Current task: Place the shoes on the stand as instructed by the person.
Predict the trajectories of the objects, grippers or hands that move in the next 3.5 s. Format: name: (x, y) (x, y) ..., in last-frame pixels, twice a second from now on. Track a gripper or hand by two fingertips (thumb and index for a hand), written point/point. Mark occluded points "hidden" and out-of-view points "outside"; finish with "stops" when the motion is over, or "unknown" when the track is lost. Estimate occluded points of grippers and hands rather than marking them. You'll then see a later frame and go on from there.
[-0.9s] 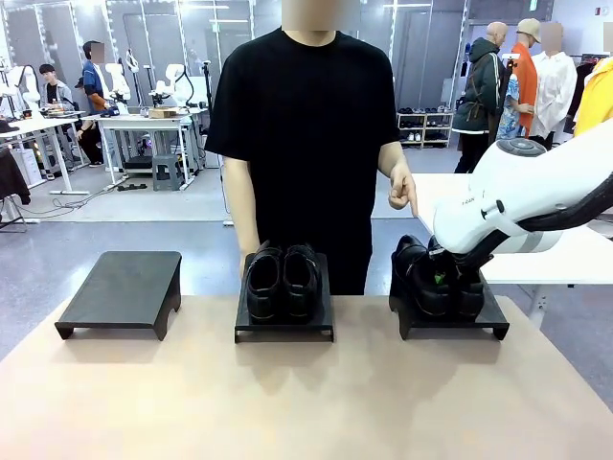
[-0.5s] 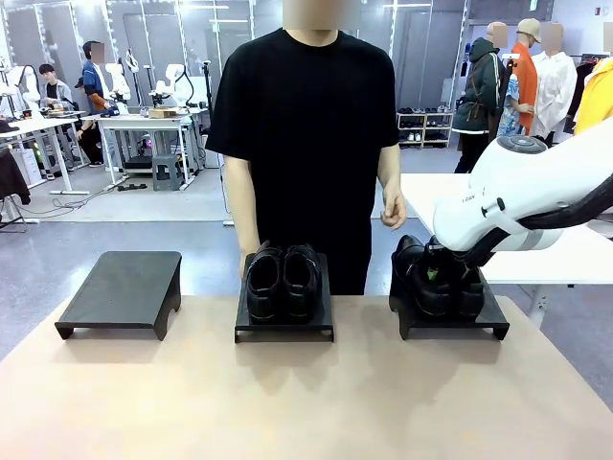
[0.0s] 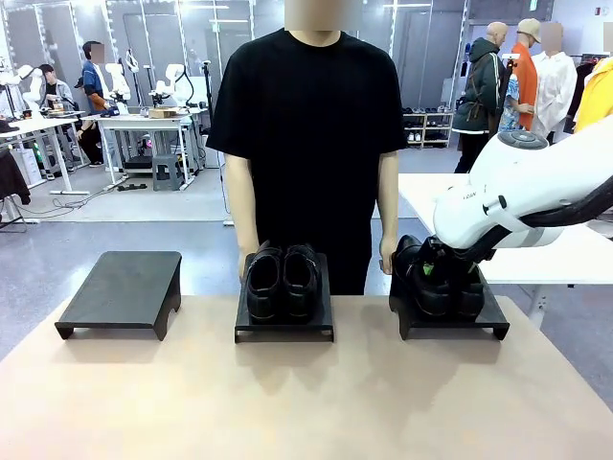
human hand on the left: (255, 275)/(247, 282) (252, 274)/(243, 280) (249, 276)/(240, 282) (247, 279)/(239, 283) (244, 282)/(238, 286) (241, 286)/(235, 288) stops
human hand on the right: (386, 268)/(392, 274) (372, 280)/(377, 283) (368, 284)/(374, 287) (364, 282)/(371, 285) (360, 284)/(366, 287) (353, 288)/(360, 291) stops
robot's right gripper: (465, 270)/(427, 271) (465, 270)/(427, 271) (465, 270)/(427, 271) (477, 245)/(437, 241) (553, 274)/(520, 251) outside outside outside

